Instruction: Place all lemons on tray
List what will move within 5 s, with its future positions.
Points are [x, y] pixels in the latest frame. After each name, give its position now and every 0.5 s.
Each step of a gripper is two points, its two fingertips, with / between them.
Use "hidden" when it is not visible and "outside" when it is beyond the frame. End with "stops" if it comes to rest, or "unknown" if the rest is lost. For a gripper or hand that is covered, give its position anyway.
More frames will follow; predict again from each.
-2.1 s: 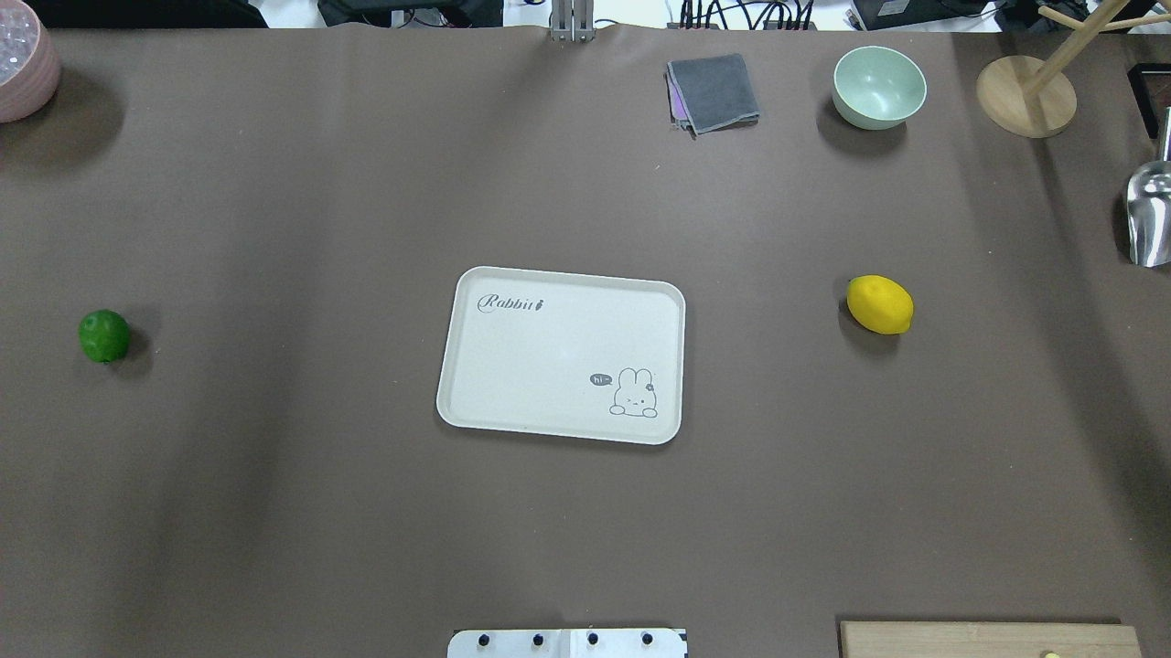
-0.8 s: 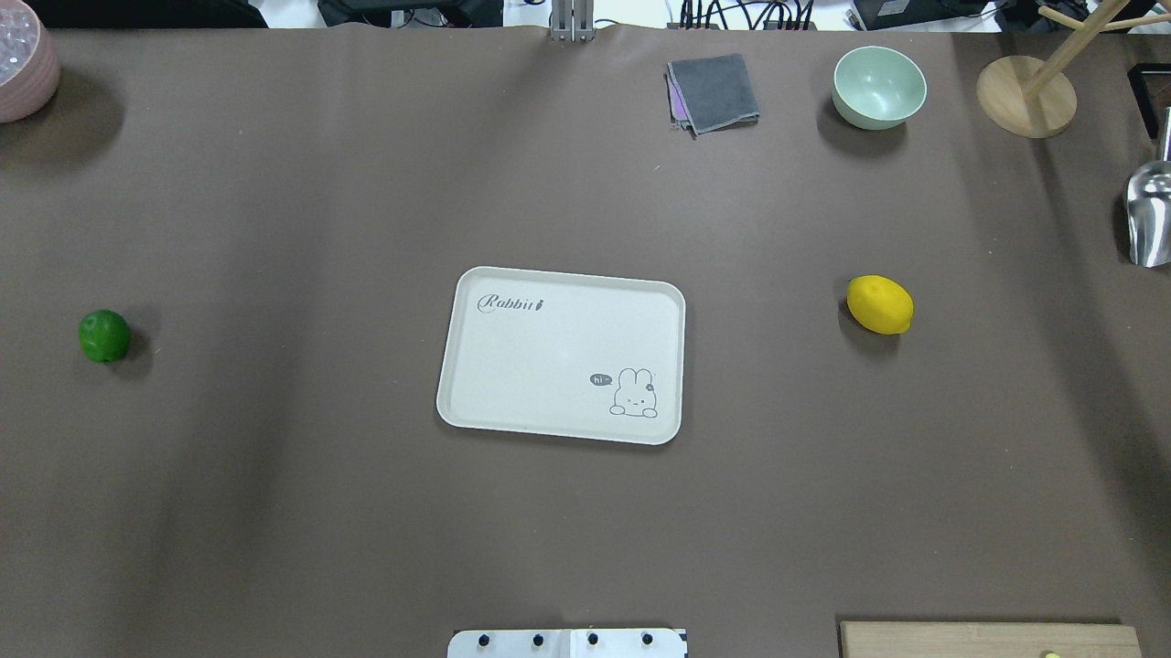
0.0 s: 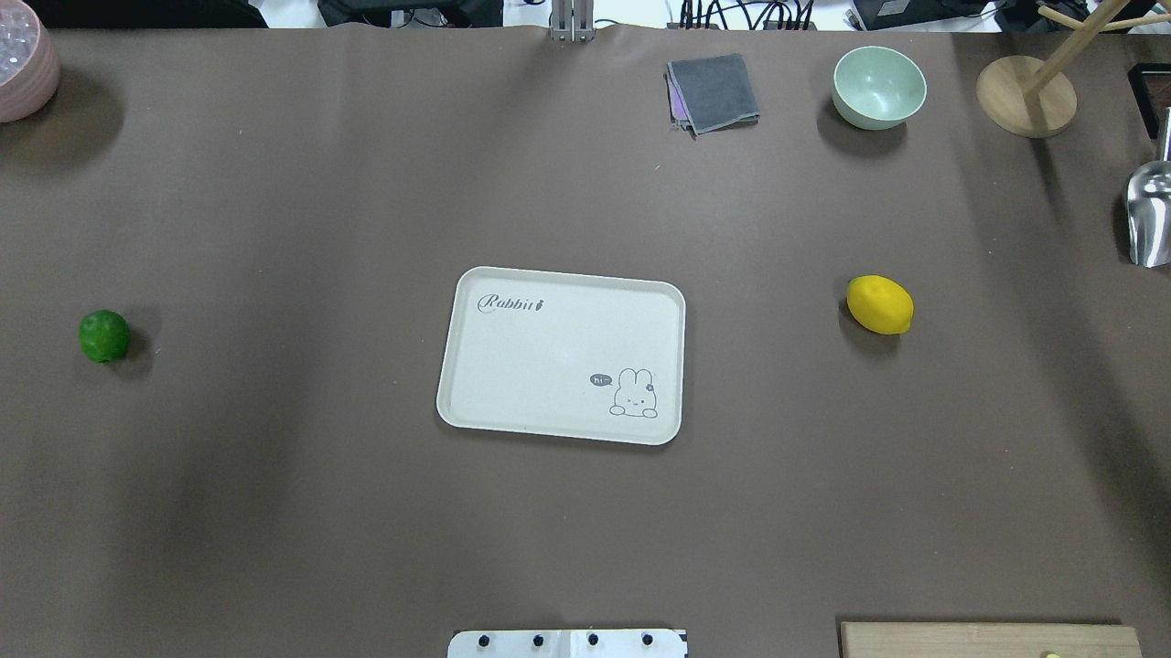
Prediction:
green lemon: [104, 336] [104, 336] [104, 336] [104, 336] [104, 336] [104, 336] [100, 339] [181, 331] [302, 318] [424, 304] [488, 319]
yellow lemon: [880, 305] [880, 305] [880, 305] [880, 305] [880, 305] [880, 305] [880, 305] [851, 294] [807, 278] [764, 262] [713, 276]
robot's left gripper: outside outside/[30, 285] [70, 328]/[135, 330] [63, 339]/[127, 344] [59, 344]/[123, 349] [79, 332]/[140, 336] [91, 341]/[126, 342] [107, 319]/[139, 317] [246, 251]/[277, 250] [412, 276]/[446, 282] [499, 330]/[534, 337]
robot's right gripper: outside [1142, 235]/outside [1019, 242]/[1088, 242] [926, 265]/[988, 251] [873, 287]/[929, 267] [850, 296]/[902, 276] [843, 305]/[893, 283] [850, 310]/[894, 291] [833, 297]/[869, 281] [753, 260]/[788, 241] [676, 292]/[704, 266]

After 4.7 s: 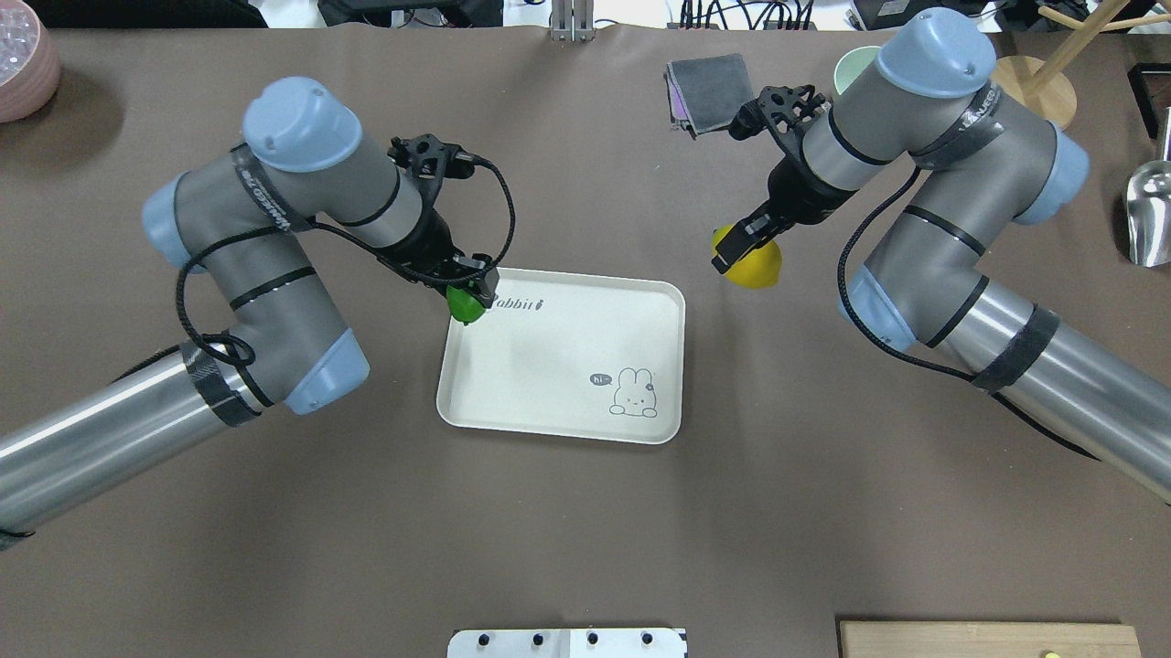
green lemon: [467, 300] [500, 330] [520, 348] stops
yellow lemon: [748, 256] [694, 287] [651, 315] [633, 318] stops
robot's left gripper: [449, 290]/[483, 298] [507, 338]/[543, 345] [501, 341]/[539, 349] [447, 308]/[514, 318] [245, 200]/[323, 222] outside/[66, 127] outside outside outside outside outside
robot's right gripper: [724, 266]/[756, 244] [656, 305]/[683, 278] [624, 335]/[649, 305] [624, 343]/[658, 304] [667, 270]/[702, 236] [785, 248]/[817, 219] [920, 235]/[959, 208] [1032, 224]/[1092, 209] [1142, 238]/outside outside outside

